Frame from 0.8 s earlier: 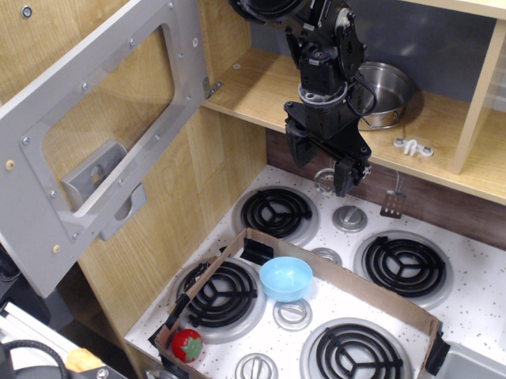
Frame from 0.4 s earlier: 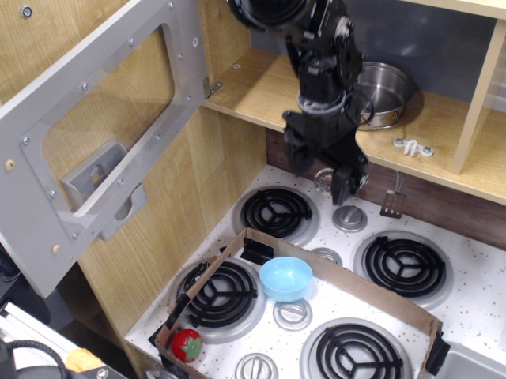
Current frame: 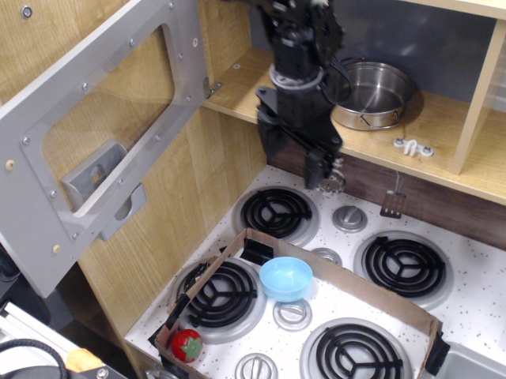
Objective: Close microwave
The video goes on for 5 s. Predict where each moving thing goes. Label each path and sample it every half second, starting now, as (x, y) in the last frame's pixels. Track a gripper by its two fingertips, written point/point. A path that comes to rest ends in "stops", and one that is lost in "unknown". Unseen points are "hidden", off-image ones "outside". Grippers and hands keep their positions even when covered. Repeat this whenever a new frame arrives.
gray microwave door: (109, 136) (109, 136) (109, 136) (108, 135) (107, 135) (131, 140) (172, 150) (210, 149) (246, 139) (259, 136) (264, 134)
black robot gripper: (270, 154)/(311, 188) (187, 112)/(228, 152) (102, 93)/(147, 144) (47, 96)/(85, 150) (13, 109)/(34, 160) (45, 112)/(71, 159) (120, 108)/(166, 152) outside outside (161, 105)/(218, 156) (186, 107)/(238, 149)

